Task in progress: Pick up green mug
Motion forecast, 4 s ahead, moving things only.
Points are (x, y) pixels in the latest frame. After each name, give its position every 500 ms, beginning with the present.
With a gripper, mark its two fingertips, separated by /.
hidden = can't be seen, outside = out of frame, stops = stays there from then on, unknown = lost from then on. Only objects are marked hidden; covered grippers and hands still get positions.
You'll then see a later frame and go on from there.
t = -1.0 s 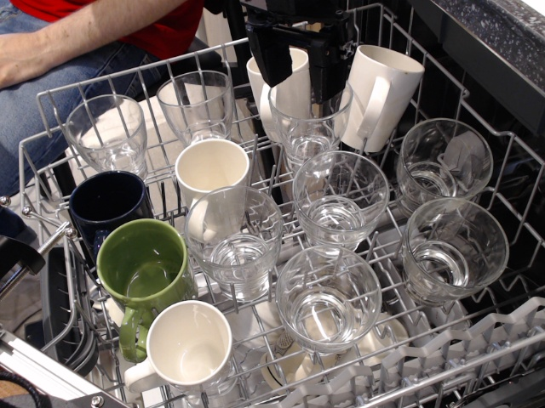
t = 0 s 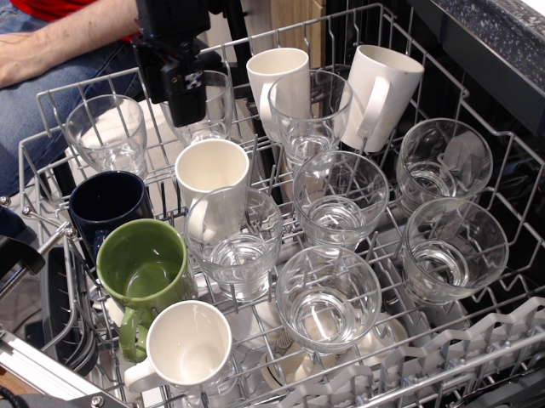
green mug: (146, 280) (146, 280) (146, 280) (146, 280) (146, 280) (148, 281) (133, 273) (142, 240) (160, 196)
clear drinking glass: (235, 241) (235, 241) (235, 241) (235, 241) (235, 241) (235, 241) (235, 241) (241, 239) (246, 236)
black robot gripper: (159, 100)/(189, 123) (137, 134)/(149, 159) (136, 177)/(141, 205) (140, 217)/(143, 247) (145, 235)/(150, 262) (145, 245)/(148, 258) (124, 234)/(127, 243) (134, 199)/(137, 208) (152, 153)/(154, 161)

